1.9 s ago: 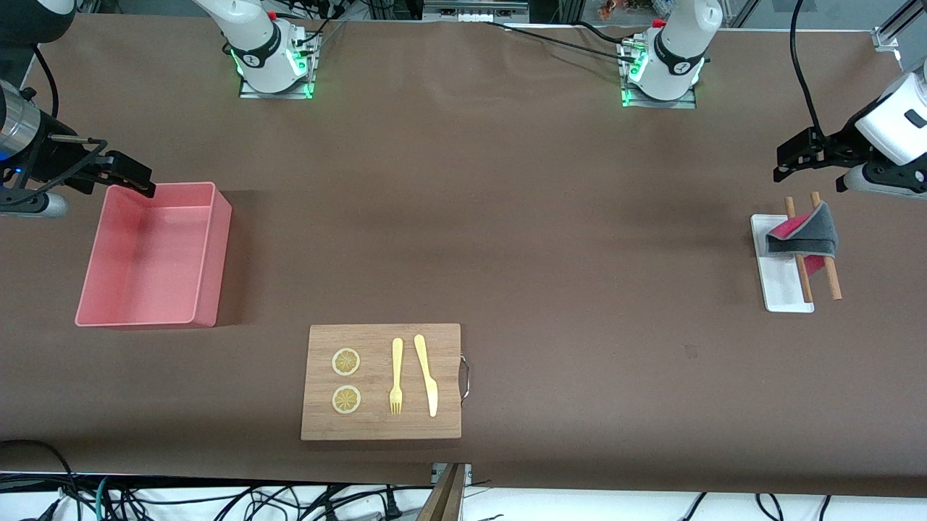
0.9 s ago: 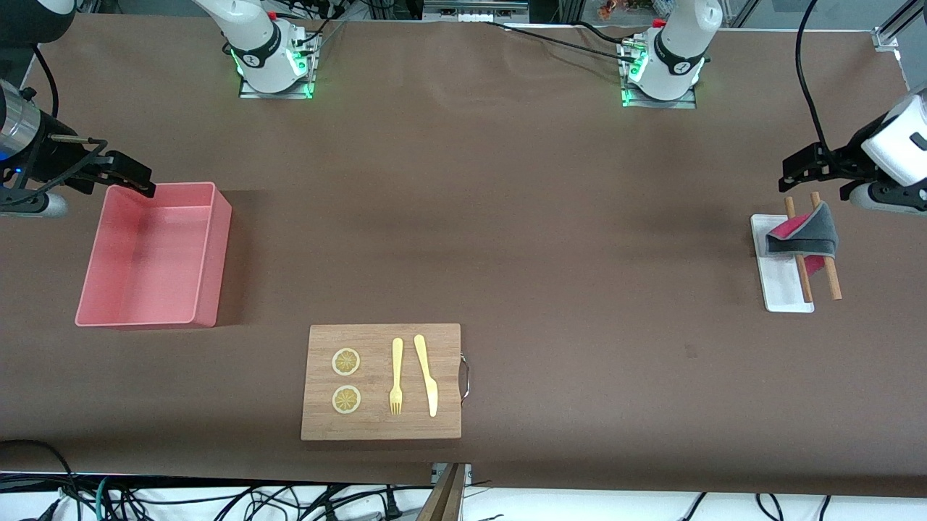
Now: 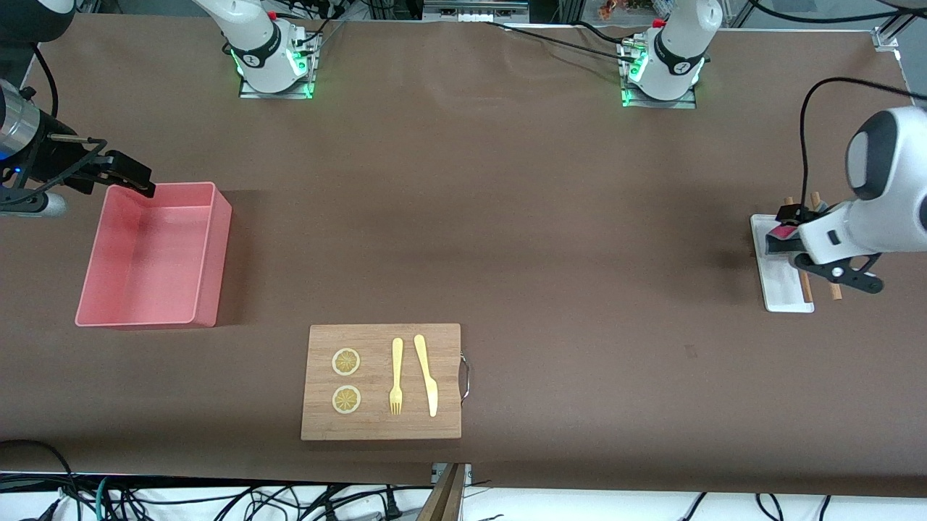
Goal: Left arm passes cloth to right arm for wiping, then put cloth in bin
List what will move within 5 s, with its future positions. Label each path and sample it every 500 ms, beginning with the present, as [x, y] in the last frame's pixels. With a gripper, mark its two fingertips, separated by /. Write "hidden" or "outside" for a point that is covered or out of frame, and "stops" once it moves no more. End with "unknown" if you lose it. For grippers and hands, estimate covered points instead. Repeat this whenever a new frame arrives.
pink and grey cloth: [805, 236] [805, 236] [805, 236] [805, 236] [801, 241] [766, 253] [622, 240] [525, 185] [533, 201] [492, 206] [442, 209]
robot's left gripper: [788, 222]/[837, 239] [773, 228]/[812, 253] [772, 222]/[800, 244] [786, 231]/[789, 234] [811, 237]/[811, 237] [780, 226]/[781, 227] [651, 208]/[651, 208] [549, 156]/[550, 157] [525, 155]/[526, 155] [450, 178]/[450, 178] [429, 183]/[429, 183]
robot's right gripper: [94, 189]/[150, 192] [94, 189]/[150, 192] [94, 189]/[150, 192] [94, 189]/[150, 192] [107, 189]/[164, 190] [150, 198]/[204, 193] [218, 193]/[250, 150] [268, 220]/[274, 165] [307, 249]/[304, 198] [371, 242]/[376, 190] [402, 205]/[413, 152]

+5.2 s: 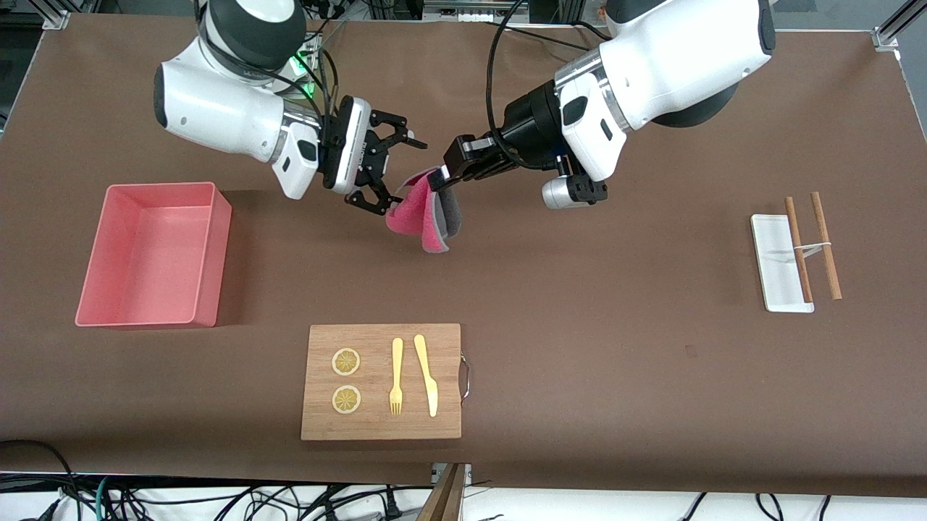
pink and grey cloth: [424, 210] [448, 223] [438, 218] [438, 217] [438, 219] [413, 229] [365, 250] [324, 242] [282, 233] [265, 240] [277, 256]
robot's left gripper: [430, 184]/[430, 184] [430, 184]/[431, 184] [430, 184]/[431, 184] [429, 184]/[430, 184] [429, 184]/[430, 184] [428, 186]/[433, 187] [465, 211]/[501, 209] [628, 252]/[677, 257] [724, 246]/[780, 254] [766, 243]/[824, 253] [759, 240]/[817, 253]
robot's right gripper: [412, 202]/[424, 150] [412, 207]/[426, 156] [406, 225]/[422, 175] [409, 244]/[425, 194] [427, 239]/[433, 222] [400, 251]/[401, 250] [348, 242]/[349, 241] [264, 223]/[265, 223] [245, 206]/[246, 206] [252, 216]/[253, 216] [256, 238]/[257, 238]

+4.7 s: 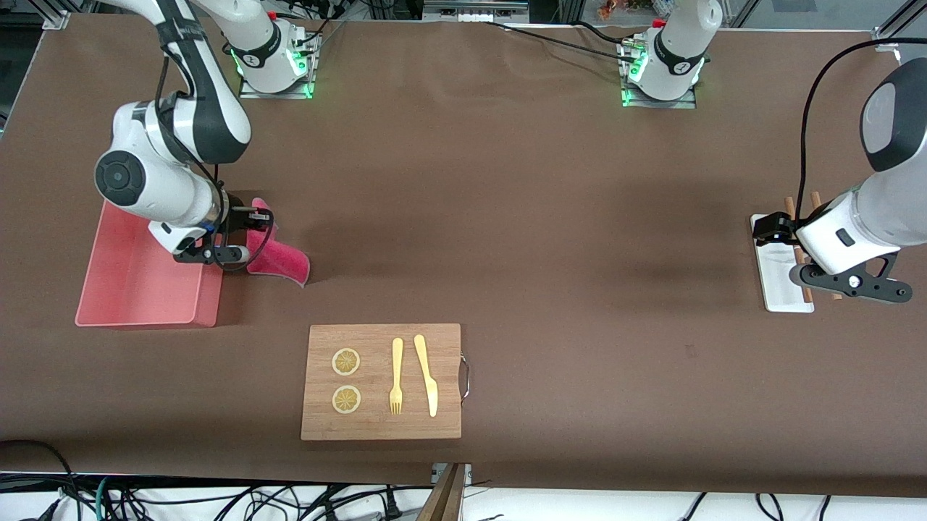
pink and grey cloth: [274, 252] [279, 259] [294, 266] [334, 267] [376, 268] [405, 267] [369, 273] [292, 289] [237, 290] [187, 276] [147, 251]
robot's left gripper: [761, 240]/[820, 251] [759, 241]/[819, 254] [749, 218]/[811, 233] [758, 185]/[818, 197] stops
robot's right gripper: [260, 227]/[261, 227] [253, 246]/[254, 246] [272, 259]/[273, 259] [314, 255]/[315, 255] [371, 256]/[372, 256] [413, 245]/[414, 245] [352, 261]/[352, 261] [264, 275]/[264, 276] [212, 280]/[213, 280] [163, 262]/[164, 262] [117, 230]/[118, 230]

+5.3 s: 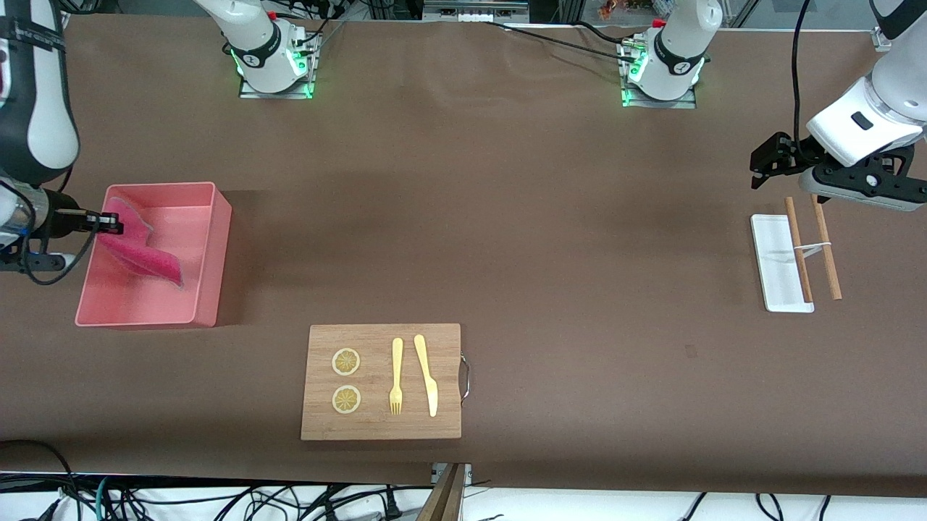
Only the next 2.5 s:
pink and grey cloth: [138, 245] [157, 253] [177, 262] [184, 265] stops
robot's right gripper: [119, 229]/[120, 229] [131, 232]/[135, 231] [105, 231]/[147, 228] [83, 199]/[137, 194] [81, 187]/[135, 181] unknown

